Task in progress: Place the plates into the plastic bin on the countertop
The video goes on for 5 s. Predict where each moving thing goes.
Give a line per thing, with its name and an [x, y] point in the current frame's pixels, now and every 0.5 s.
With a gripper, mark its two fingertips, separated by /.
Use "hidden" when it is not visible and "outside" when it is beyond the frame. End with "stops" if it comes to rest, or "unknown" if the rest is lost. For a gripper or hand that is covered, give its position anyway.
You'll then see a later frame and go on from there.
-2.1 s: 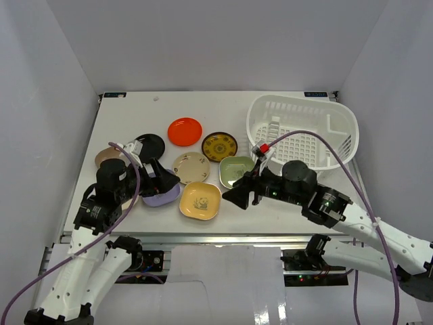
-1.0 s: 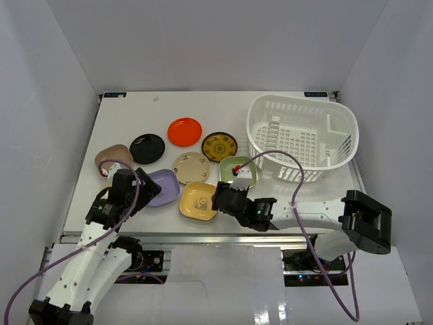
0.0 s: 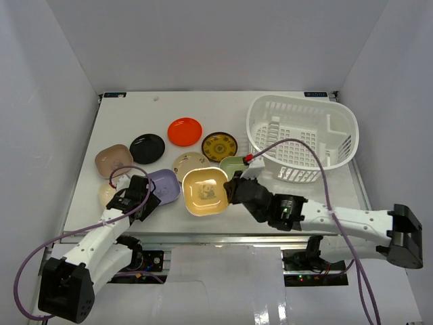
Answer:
yellow square plate: [206, 192] [285, 127] [290, 143] [301, 149] [298, 150] hidden [296, 151] [296, 151] [296, 151] [294, 151] hidden
purple square plate: [161, 188] [172, 189] [202, 150] [257, 119] [299, 145] [296, 150] [296, 150] [296, 150] [296, 150] [296, 150] hidden
green square plate: [238, 173] [238, 173] [238, 173] [238, 173] [238, 173] [236, 174] [236, 174] [237, 174] hidden [299, 129] [297, 136]
beige round plate: [191, 168] [195, 165] [195, 165] [195, 165] [195, 165] [195, 165] [195, 165] [195, 165] [194, 165] [190, 163] [236, 158]
dark-rimmed yellow patterned plate: [219, 147] [223, 144] [223, 144] stops
robot's left gripper: [148, 211]/[157, 203] [154, 201]/[155, 200] [155, 158]/[155, 158] [240, 117]/[241, 117] [270, 140]/[284, 142] [189, 117]/[209, 114] [167, 177]/[182, 170] [170, 173]/[182, 167] [179, 167]/[179, 167] [174, 165]/[174, 165] [203, 125]/[203, 125]
robot's right gripper: [226, 182]/[226, 182] [307, 127]/[307, 127] [289, 139]/[306, 145] [320, 130]/[323, 131] [327, 137]/[330, 138] [257, 162]/[267, 158] [224, 191]/[236, 182] [224, 189]/[224, 188] [208, 168]/[208, 168] [278, 131]/[278, 131] [281, 132]/[300, 132]

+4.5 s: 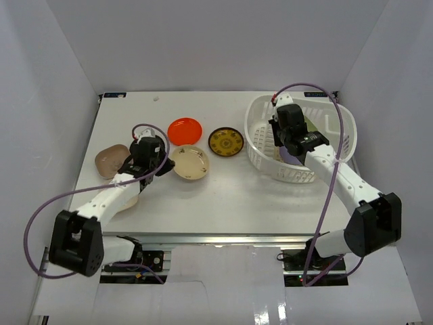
green square plate: [299, 131] [297, 136] [296, 141] stops
beige round plate: [190, 162] [238, 158] [287, 155] [300, 155] [298, 155] [297, 155] [297, 155] [297, 155] hidden hidden hidden
dark-rimmed yellow patterned plate: [226, 142] [226, 142] [226, 142] [226, 142] [226, 142] [226, 141] [227, 140] [214, 143] [231, 147] [261, 151] [291, 154]
orange round plate: [185, 131] [185, 131] [185, 131] [185, 131] [185, 131] [185, 131] [185, 131] [188, 130] [212, 127] [245, 122] [278, 117]
robot's left gripper: [173, 163]/[173, 163] [210, 123]/[210, 123] [276, 131]/[284, 131] [194, 116]/[210, 110] [163, 152]/[173, 143] [172, 148]/[180, 139] [175, 144]/[181, 138] [176, 141]/[177, 139] [175, 139]/[176, 139] [182, 114]/[183, 114] [245, 112]/[245, 112]
robot's right gripper: [280, 134]/[280, 134] [285, 129]/[301, 129] [308, 126]/[320, 126] [265, 141]/[275, 138] [212, 164]/[223, 155] [213, 162]/[221, 152] [218, 154]/[221, 150] [211, 157]/[211, 157] [236, 113]/[236, 113] [273, 131]/[292, 126] [323, 113]/[325, 114]

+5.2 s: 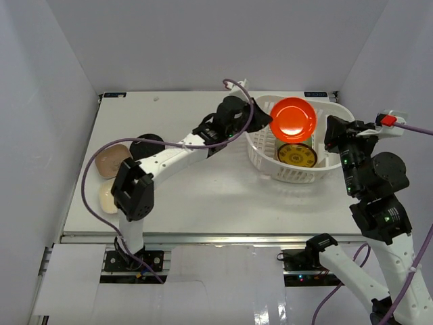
orange round plate: [293, 120] [294, 130] [295, 141] [296, 150] stops
cream square plate: [118, 194] [118, 194] [118, 194] [118, 194] [122, 194] [145, 184] [232, 128] [292, 130] [298, 149] stops
brown square plate: [114, 161] [114, 161] [114, 161] [114, 161] [114, 161] [115, 161] [113, 152] [167, 126] [259, 120] [297, 131] [296, 140]
robot's left gripper: [270, 118]/[271, 118] [241, 127]/[258, 124] [126, 159]/[137, 146] [93, 171]/[104, 157] [98, 180]/[109, 169] [104, 175]/[105, 175] [99, 170]/[99, 170] [138, 131]/[138, 131] [254, 119]/[254, 119] [251, 125]/[270, 125] [124, 148]/[134, 137]
robot's right gripper: [329, 115]/[331, 116] [295, 128]/[298, 128] [204, 169]/[212, 164] [145, 181]/[160, 175] [133, 194]/[143, 191] [163, 196]/[163, 196] [254, 113]/[254, 113] [312, 148]/[317, 150] [333, 127]/[339, 130] [339, 123]/[345, 126] [293, 139]/[300, 140]

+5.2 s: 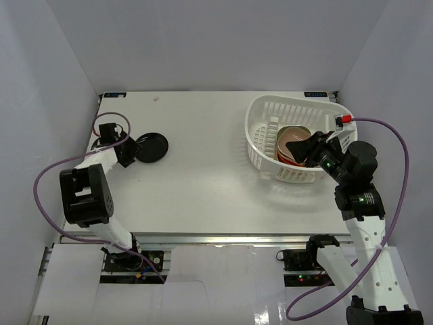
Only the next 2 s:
black round plate: [150, 148] [156, 145] [159, 132] [237, 130] [296, 137]
robot's left gripper: [134, 159]/[143, 150] [143, 155]/[143, 155] [143, 144]/[143, 144] [236, 101]/[236, 101] [274, 138]/[280, 137]
robot's right gripper: [288, 142]/[295, 142] [284, 144]/[290, 144] [283, 143]/[291, 142] [302, 137]/[316, 139] [313, 135]/[328, 137]

